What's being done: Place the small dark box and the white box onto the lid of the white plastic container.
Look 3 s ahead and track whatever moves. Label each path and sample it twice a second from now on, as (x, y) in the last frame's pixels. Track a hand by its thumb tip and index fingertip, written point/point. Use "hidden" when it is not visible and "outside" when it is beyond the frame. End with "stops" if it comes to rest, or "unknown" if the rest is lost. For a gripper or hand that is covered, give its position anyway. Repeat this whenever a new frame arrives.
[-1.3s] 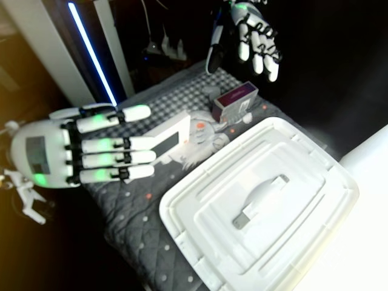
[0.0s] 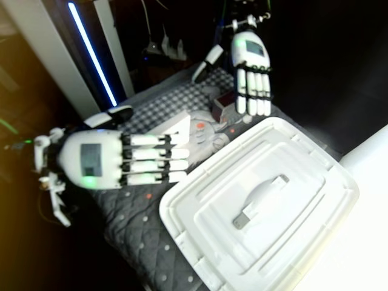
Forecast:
small dark box: (235, 102) (232, 101) (230, 101) (247, 98) (282, 132) (287, 186) (286, 197)
flat white box: (156, 145) (153, 146) (151, 145) (165, 142) (199, 186) (220, 208) (224, 212)
left robot hand: (132, 112)/(188, 138) (134, 127)/(173, 138) (135, 137)/(163, 137) (142, 136)/(173, 144) (178, 183)/(219, 201) (194, 186)/(257, 201) (186, 132)/(245, 130)
right robot hand: (195, 82)/(241, 113) (212, 87)/(234, 113) (222, 90)/(230, 113) (238, 84)/(246, 114) (268, 113)/(304, 142) (262, 134)/(326, 162) (245, 112)/(313, 102)

